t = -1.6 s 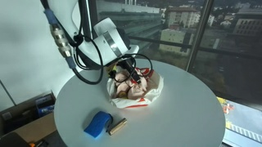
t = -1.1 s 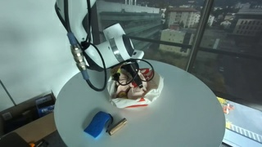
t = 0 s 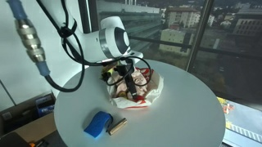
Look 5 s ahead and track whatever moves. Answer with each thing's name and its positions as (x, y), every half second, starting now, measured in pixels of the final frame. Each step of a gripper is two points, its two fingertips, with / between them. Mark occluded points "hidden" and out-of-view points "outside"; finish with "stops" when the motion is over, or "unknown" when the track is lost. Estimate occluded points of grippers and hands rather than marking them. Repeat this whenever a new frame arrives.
blue sponge: (98, 124) (98, 124) (98, 124) (97, 125) (96, 125) (93, 125) (90, 124) (89, 118) (100, 98) (114, 82) (117, 86)
gold flashlight with strap: (117, 127) (117, 127) (117, 127) (117, 127) (117, 127) (117, 127) (117, 127) (117, 126) (119, 120) (122, 112) (122, 112)
gripper: (136, 97)/(132, 88) (124, 111)/(118, 101) (111, 120)/(105, 109) (108, 126)/(102, 115) (108, 127)/(102, 115) (103, 124)/(96, 113) (99, 124)/(91, 115) (99, 120)/(95, 117) (111, 101)/(109, 100) (125, 79)/(124, 79) (129, 85)/(126, 84)

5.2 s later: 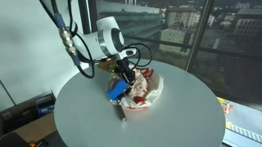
gripper: (132, 85)/(127, 83) (139, 82)/(129, 78) (135, 84)/(125, 79) (125, 88)/(113, 81) (118, 99)/(103, 94) (122, 107)/(106, 104) (128, 111)/(112, 108) (131, 111)/(115, 107) (131, 113)/(115, 110) (127, 113)/(118, 112) (125, 114)/(120, 113)

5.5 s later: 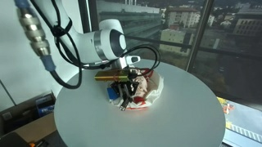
gold flashlight with strap: (126, 103) (130, 86) (127, 87) (130, 90) stops
gripper: (131, 101)/(126, 101) (135, 85)/(130, 85) (131, 85)/(126, 85) (134, 83)/(129, 84) (141, 84)/(127, 87) (138, 85)/(122, 86) (137, 87)/(120, 88) (114, 89)/(98, 88) (97, 91)/(80, 89) (97, 96)/(80, 95) (105, 95)/(89, 95)

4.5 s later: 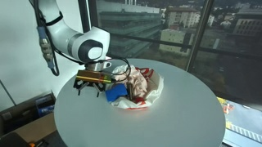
small red ball: (139, 101) (139, 101) (139, 101) (140, 101) (140, 101) (140, 101) (134, 101) (127, 100) (121, 100) (119, 102) (118, 103)
blue sponge: (116, 93) (119, 93) (123, 93) (127, 92) (128, 92) (127, 93) (125, 92) (122, 90) (119, 89) (116, 92) (112, 94)
white and red plastic bag: (135, 87) (136, 87) (136, 87) (136, 87) (136, 87) (136, 88) (134, 87) (132, 86) (129, 85) (127, 86) (124, 88)
pale pink cloth: (132, 84) (132, 84) (132, 84) (133, 84) (133, 84) (132, 84) (131, 83) (130, 81) (128, 80) (124, 81) (120, 82)
gripper: (97, 96)/(80, 95) (106, 95)/(89, 95) (111, 94)/(95, 95) (115, 94)/(100, 96) (116, 98)/(104, 99) (112, 99)/(109, 100) (102, 94)/(101, 93) (108, 83)/(108, 83) (107, 71)/(107, 71) (103, 77)/(103, 77) (100, 83)/(98, 83)

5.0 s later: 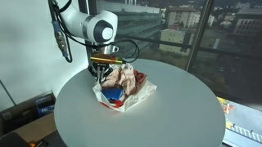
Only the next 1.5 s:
gripper: (100, 83)/(98, 83) (110, 75)/(98, 75) (124, 69)/(107, 69) (127, 72)/(110, 72)

